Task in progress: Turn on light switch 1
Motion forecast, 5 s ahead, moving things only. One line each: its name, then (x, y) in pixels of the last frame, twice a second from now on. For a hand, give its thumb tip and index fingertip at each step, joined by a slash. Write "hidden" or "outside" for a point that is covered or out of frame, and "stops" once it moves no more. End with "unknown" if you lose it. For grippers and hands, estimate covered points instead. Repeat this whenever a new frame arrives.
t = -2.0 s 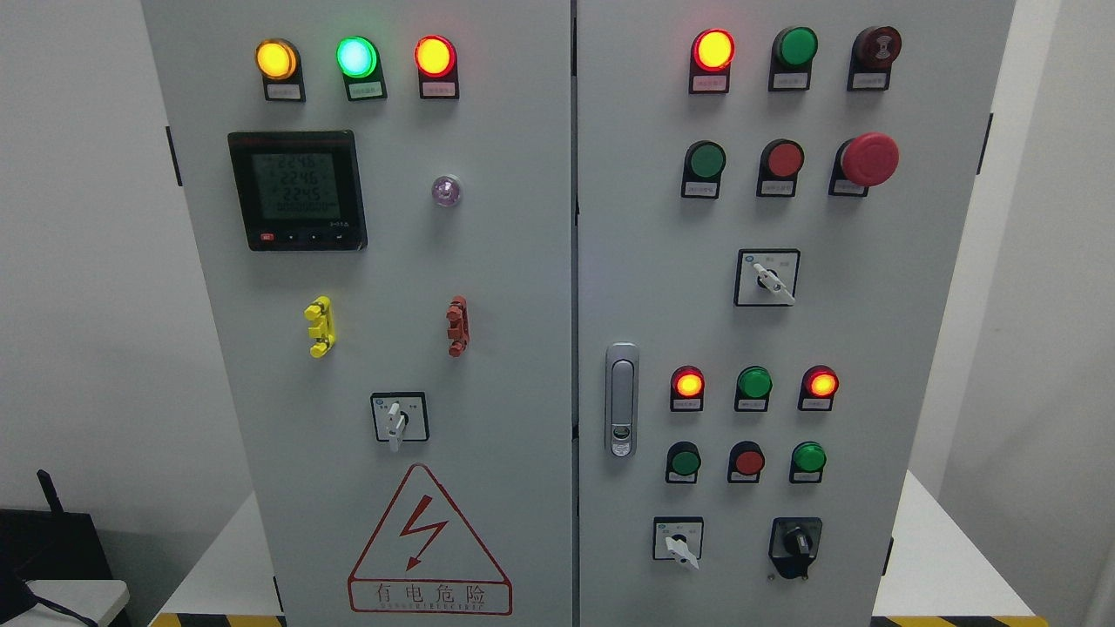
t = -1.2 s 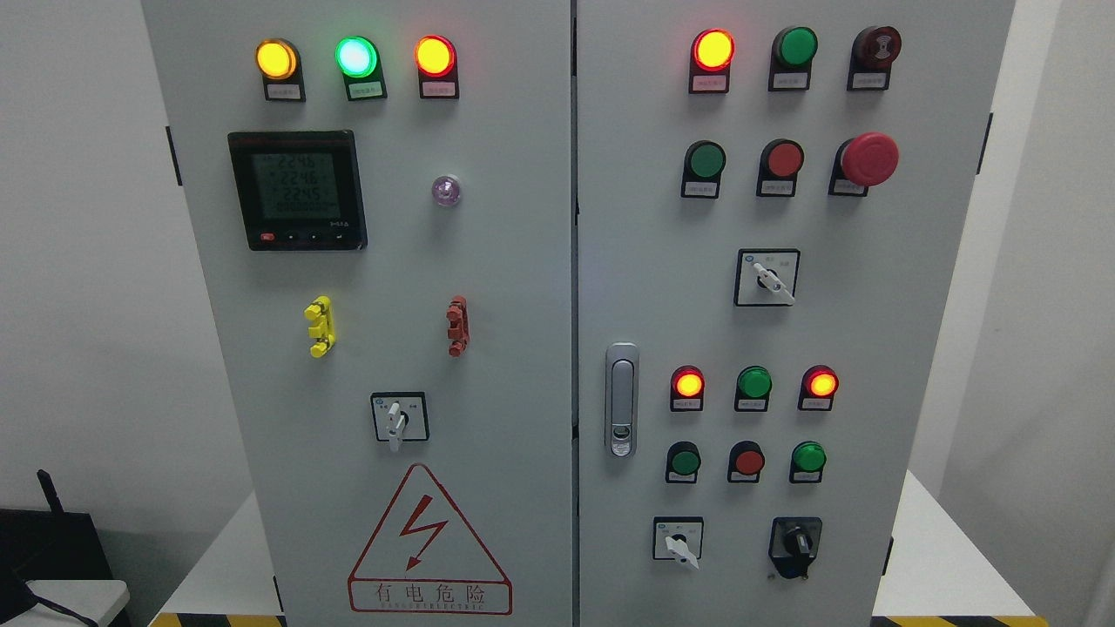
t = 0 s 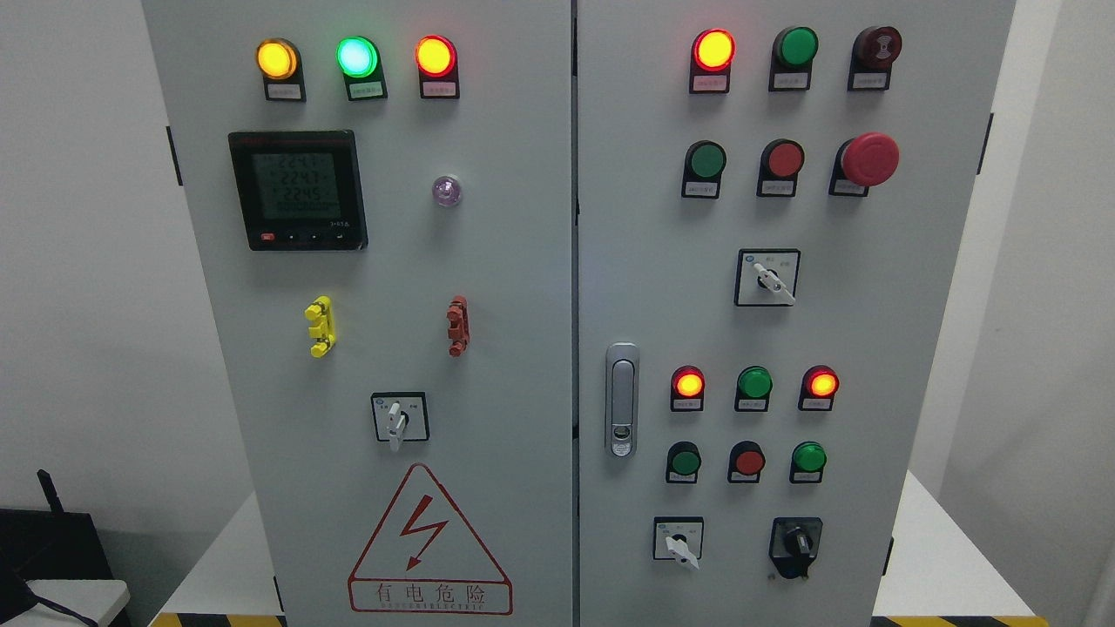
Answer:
dark grey robot hand: outside outside outside outside outside outside outside (371, 542)/(354, 552) (387, 517)/(362, 531) (402, 493)/(371, 510) (406, 477)/(376, 495)

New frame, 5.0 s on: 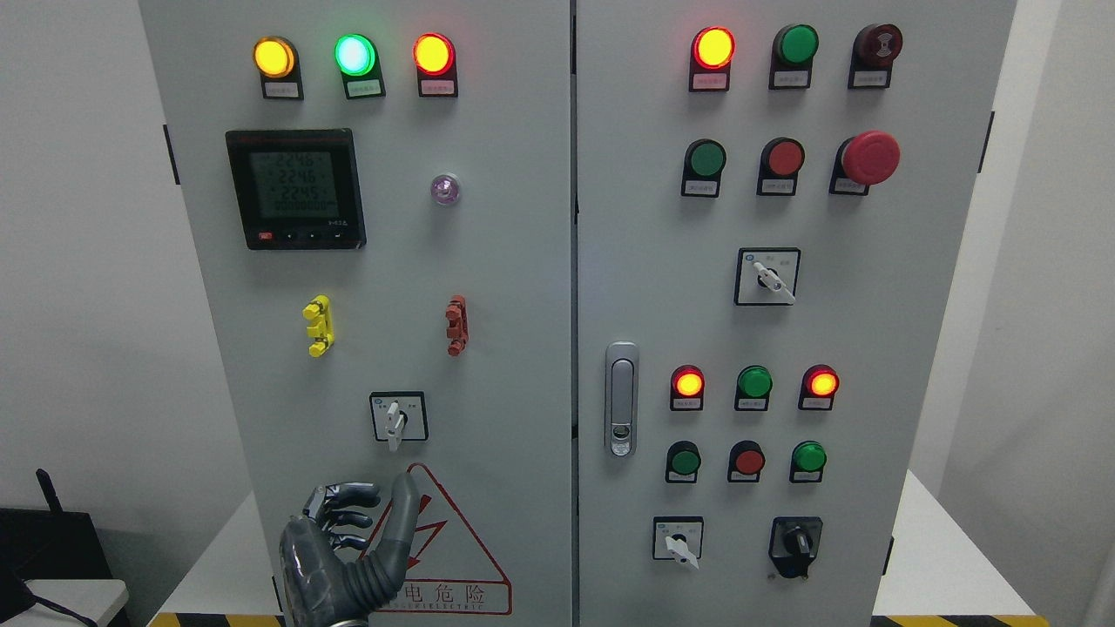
dark grey robot hand: (406, 477)/(376, 495) (404, 460)/(376, 479) (402, 448)/(376, 467) (399, 437)/(373, 460) (401, 428)/(376, 451) (405, 421)/(380, 446) (408, 418)/(383, 444) stops

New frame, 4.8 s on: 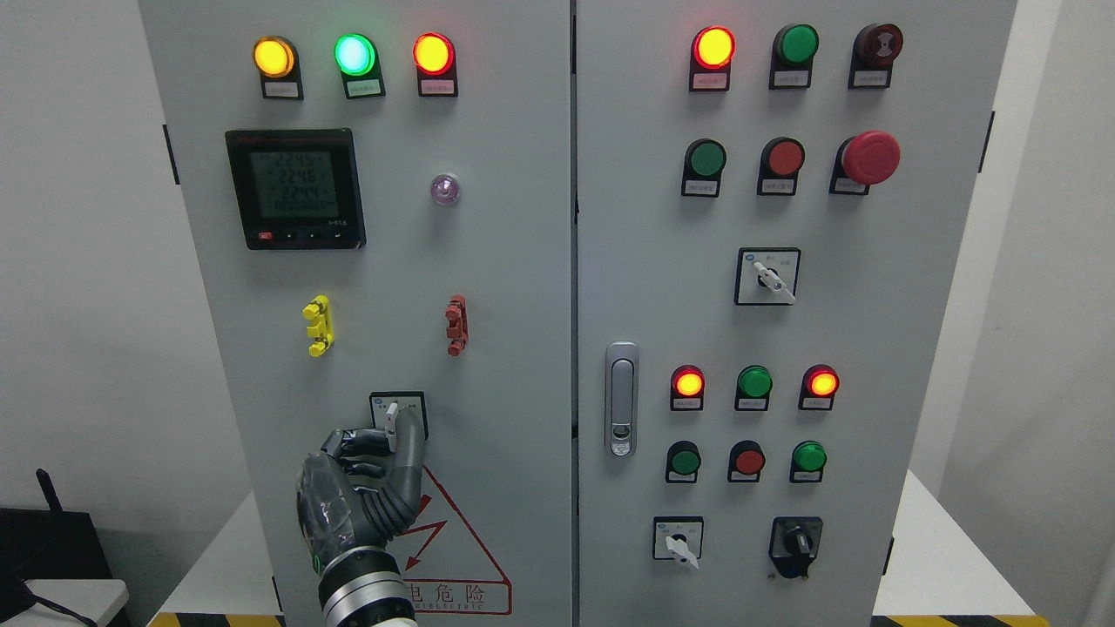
dark grey robot hand: (408, 411)/(387, 442) (406, 411)/(387, 441) (402, 411)/(387, 441) (400, 411)/(387, 441) (398, 411)/(387, 441) (393, 412)/(384, 439) (390, 412)/(383, 439) (393, 414)/(384, 445) (401, 419)/(385, 456) (385, 479)/(368, 509) (366, 538)/(350, 563)

